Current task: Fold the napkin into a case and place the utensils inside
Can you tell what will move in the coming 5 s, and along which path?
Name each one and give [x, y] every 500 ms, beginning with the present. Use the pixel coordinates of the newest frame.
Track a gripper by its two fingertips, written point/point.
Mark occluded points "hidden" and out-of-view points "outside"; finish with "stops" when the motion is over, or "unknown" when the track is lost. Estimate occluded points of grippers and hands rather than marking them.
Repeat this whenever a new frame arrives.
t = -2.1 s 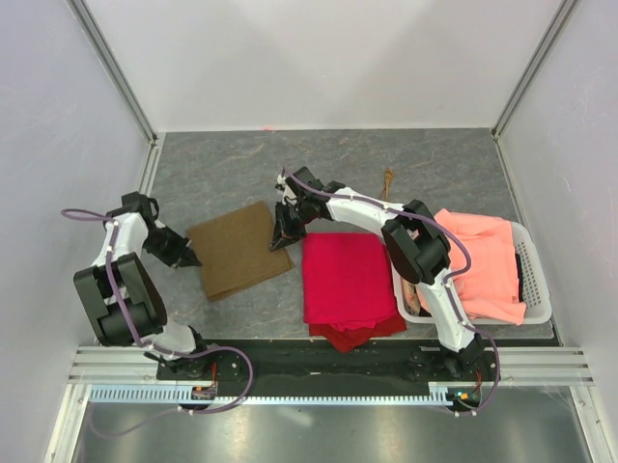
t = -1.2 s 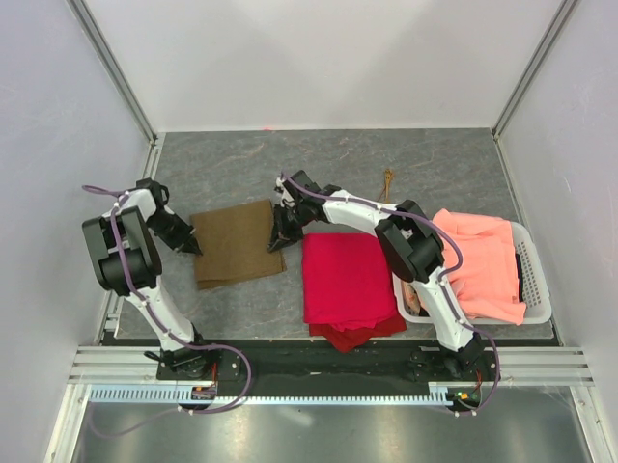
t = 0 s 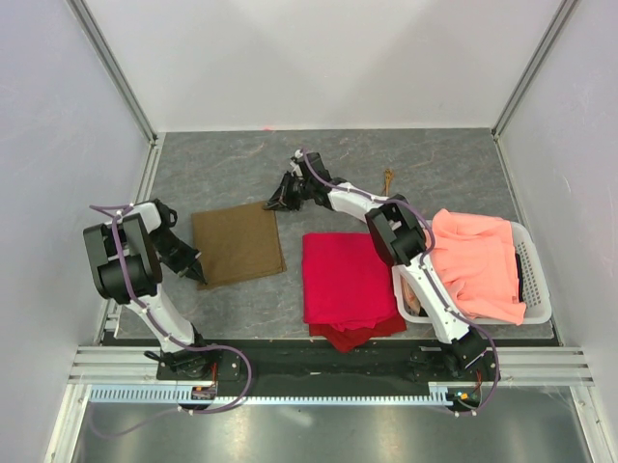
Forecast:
robot's left gripper: [205, 283]/[205, 283] [217, 264]/[222, 259] [274, 253]/[280, 252] [287, 249]/[292, 249] [281, 264]/[287, 264] [281, 266]/[283, 266] [282, 265]/[282, 265] [276, 261]/[276, 261] [240, 239]/[240, 239] [204, 209]/[204, 209] [203, 209]/[203, 209]
robot's right gripper: [266, 208]/[266, 208] [271, 200]/[278, 204] [320, 233]/[332, 234] [340, 236]/[352, 238] [342, 237]/[354, 240] [342, 236]/[354, 239] [342, 238]/[354, 241] [343, 240]/[354, 242] [336, 231]/[346, 233] [326, 240]/[337, 242] [323, 243]/[334, 244]

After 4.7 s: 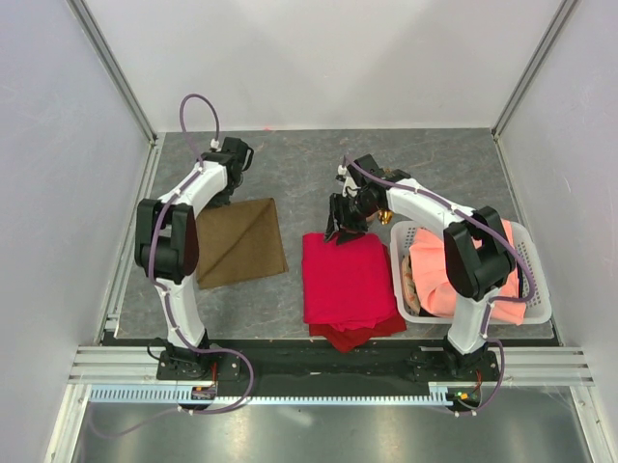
robot's left gripper: [204, 207]/[204, 207] [201, 211]/[201, 211] [201, 208]/[201, 208] [196, 198]/[201, 198] [202, 252]/[202, 252] [206, 264]/[206, 264] [198, 264]/[198, 264] [203, 280]/[203, 280] [202, 282]/[202, 282] [211, 260]/[211, 260] [207, 271]/[207, 271]
robot's right gripper: [325, 241]/[336, 243] [324, 243]/[334, 244] [324, 243]/[335, 245] [311, 230]/[323, 231] [257, 204]/[266, 206] [244, 204]/[244, 205] [245, 201]/[245, 201] [253, 207]/[253, 207] [256, 204]/[256, 204] [249, 209]/[250, 209] [252, 220]/[253, 220]

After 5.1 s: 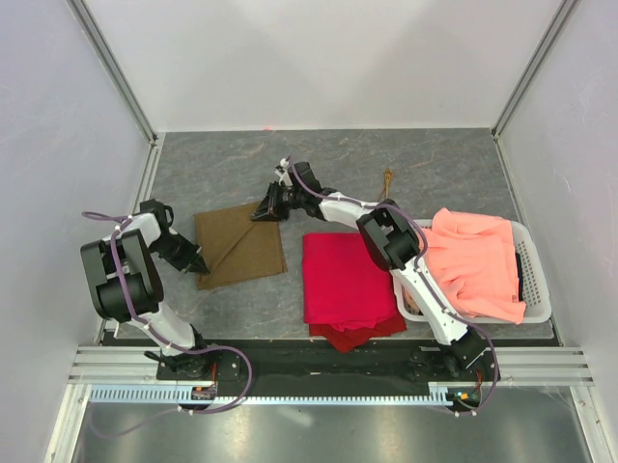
brown napkin: [238, 244] [238, 244] [238, 244] [238, 240] [240, 231] [241, 231] [248, 230] [254, 231] stops
robot's left gripper: [207, 271]/[207, 271] [208, 261]/[208, 261] [200, 250]/[202, 247] [200, 249]/[203, 246] [201, 252]/[205, 246] [202, 250]/[207, 241] [187, 231]/[193, 220] [192, 229]/[199, 219] [202, 232]/[209, 224] [203, 236]/[210, 229] [207, 233]/[207, 233]
robot's right gripper: [253, 219]/[254, 219] [263, 205]/[267, 207] [253, 244]/[256, 244] [271, 270]/[271, 270] [294, 246]/[295, 246] [258, 245]/[263, 243] [271, 242]/[276, 240] [277, 241]/[283, 239] [267, 247]/[276, 243] [264, 249]/[273, 245] [236, 259]/[246, 252]

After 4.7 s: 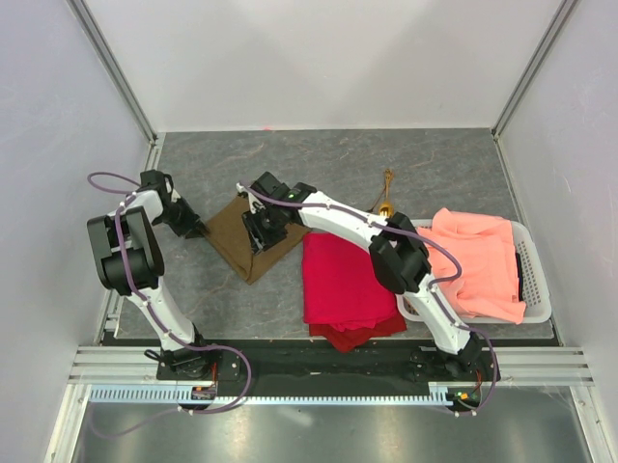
brown napkin: [255, 231] [256, 232] [256, 232] [256, 232] [256, 233] [258, 234] [213, 241] [190, 255] [217, 271] [226, 269] [231, 268]
robot's left gripper: [205, 234]/[208, 231] [207, 234]/[207, 234] [208, 239]/[208, 239] [209, 239]/[209, 239] [209, 239]/[209, 239] [213, 241]/[213, 241] [191, 214]/[191, 214] [145, 181]/[145, 181] [228, 227]/[228, 227] [255, 220]/[255, 220] [258, 188]/[269, 180]
robot's right gripper: [253, 254]/[262, 250] [228, 269]/[241, 257] [240, 273]/[248, 264] [243, 278]/[250, 270] [245, 276]/[249, 271] [247, 271]/[247, 271] [230, 265]/[230, 265] [171, 262]/[171, 262] [246, 288]/[246, 288] [266, 283]/[267, 283] [284, 289]/[296, 285]

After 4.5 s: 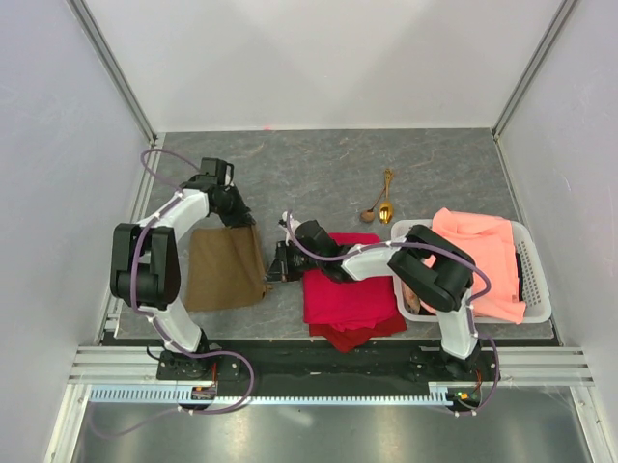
brown napkin: [226, 269] [231, 268] [236, 268] [239, 267] [239, 267] [242, 267] [249, 268] stops
robot's left gripper: [252, 221]/[252, 221] [260, 186]/[271, 179] [259, 258]/[269, 254] [271, 290]/[281, 287] [272, 294]/[283, 292] [287, 290]/[287, 290] [281, 276]/[297, 276] [211, 234]/[223, 221] [201, 241]/[207, 232] [197, 240]/[203, 231] [203, 238]/[204, 237]
robot's right gripper: [264, 282]/[264, 282] [283, 290]/[295, 286] [282, 249]/[295, 248] [278, 240]/[288, 240] [279, 235]/[286, 235] [283, 232]/[283, 232] [280, 223]/[290, 223] [279, 220]/[288, 220] [278, 222]/[284, 223] stops

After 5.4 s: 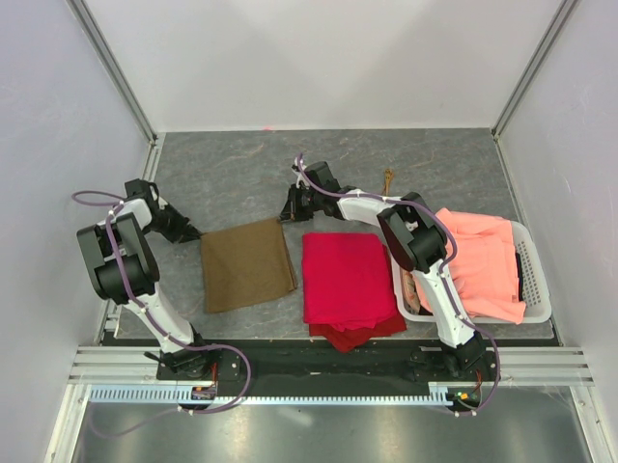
brown napkin: [247, 264] [247, 264] [247, 264] [248, 264] [249, 263] [250, 255] [252, 246] [253, 236] stops
robot's left gripper: [200, 236]/[200, 234] [195, 228]/[195, 228] [207, 243]/[207, 243] [206, 242]/[206, 242] [207, 233]/[207, 233] [218, 233]/[218, 233] [227, 234]/[227, 234] [225, 228]/[225, 228] [195, 215]/[198, 210] [203, 238]/[207, 230] [204, 238]/[207, 231]
robot's right gripper: [280, 220]/[280, 220] [285, 217]/[293, 216] [280, 264]/[280, 264] [284, 260]/[285, 260] [282, 269]/[283, 268] [284, 237]/[285, 237] [285, 220]/[290, 217] [277, 233]/[287, 227] [246, 277]/[258, 261] [259, 289]/[266, 274] [259, 286]/[264, 275]

